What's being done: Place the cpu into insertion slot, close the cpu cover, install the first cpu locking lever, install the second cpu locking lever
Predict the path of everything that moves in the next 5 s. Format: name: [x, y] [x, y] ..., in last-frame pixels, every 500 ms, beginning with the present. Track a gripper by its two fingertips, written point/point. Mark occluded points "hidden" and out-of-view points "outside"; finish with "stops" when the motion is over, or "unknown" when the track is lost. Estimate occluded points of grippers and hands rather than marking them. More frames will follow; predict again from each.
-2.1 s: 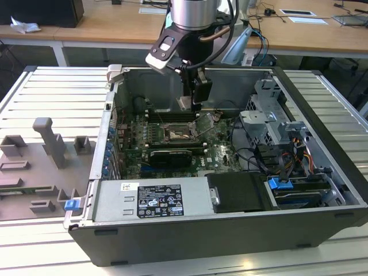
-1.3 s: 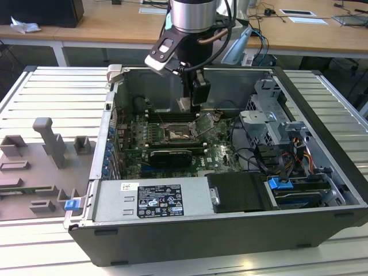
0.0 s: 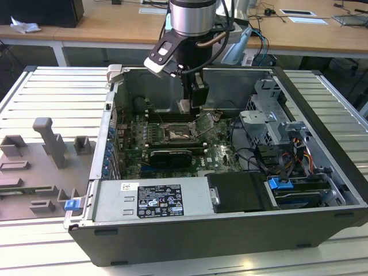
square CPU chip: [187, 106] [187, 107] [186, 108] [186, 109] [186, 110] [186, 111] [185, 112] [185, 115] [185, 115] [185, 117] [184, 118]
gripper: [194, 115]/[189, 102] [194, 116]/[189, 103] [193, 117]/[189, 105] [192, 118]/[189, 106] [192, 119]/[189, 106] [191, 119]/[189, 107] [190, 122]/[189, 109] [189, 124]/[187, 111] [189, 125]/[187, 113] [189, 126]/[187, 114] [189, 128]/[186, 116]

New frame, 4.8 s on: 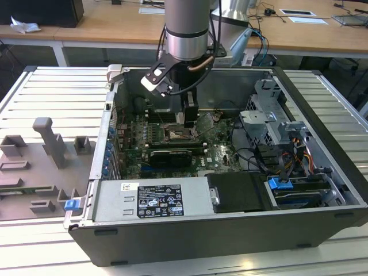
square CPU chip: [185, 118] [184, 119] [183, 121] [182, 123] [181, 124] [180, 126] [178, 128] [178, 129] stops
gripper: [189, 128]/[187, 115] [188, 129]/[186, 117] [188, 129]/[186, 117] [187, 130]/[185, 118] [184, 133]/[182, 121] [182, 135]/[180, 123] [181, 137]/[179, 125] stops

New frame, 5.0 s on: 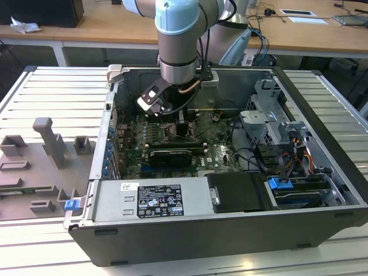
gripper: [181, 139]/[180, 127] [181, 140]/[180, 127] [181, 140]/[179, 126] [181, 139]/[180, 125] [182, 138]/[180, 124] [181, 136]/[180, 125] [181, 130]/[181, 129] stops

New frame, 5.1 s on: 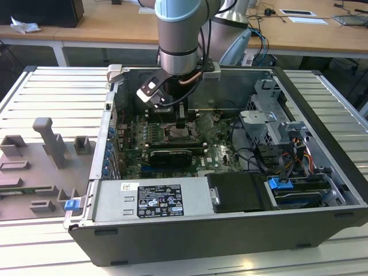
gripper: [181, 128]/[181, 128] [181, 127]/[181, 127] [181, 126]/[181, 126] [181, 123]/[181, 123] [182, 120]/[182, 120] [182, 118]/[182, 118] [182, 118]/[182, 118] [182, 117]/[182, 117] [182, 116]/[182, 116] [182, 115]/[182, 114] [190, 114]/[190, 114]

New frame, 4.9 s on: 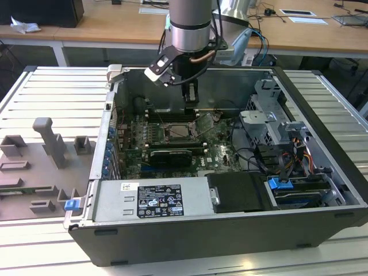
gripper: [189, 114]/[189, 114] [199, 115]/[199, 114] [206, 115]/[206, 115] [214, 116]/[214, 115] [215, 117]/[215, 117] [218, 117]/[218, 117] [220, 119]/[220, 119] [219, 120]/[218, 120] [211, 120]/[211, 120] [208, 120]/[208, 120] [207, 120]/[207, 120]

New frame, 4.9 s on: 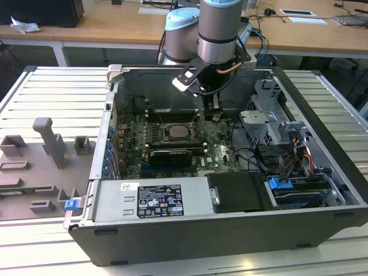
metal CPU socket cover: [198, 123] [195, 123] [188, 126] [179, 131] stops
gripper: [208, 120]/[208, 120] [204, 121]/[204, 120] [199, 121]/[199, 121] [194, 121]/[193, 121] [187, 124]/[187, 124] [184, 125]/[184, 125] [183, 125]/[183, 125] [182, 125]/[182, 125] [182, 125]/[182, 125] [182, 124]/[182, 124] [183, 115]/[183, 115]

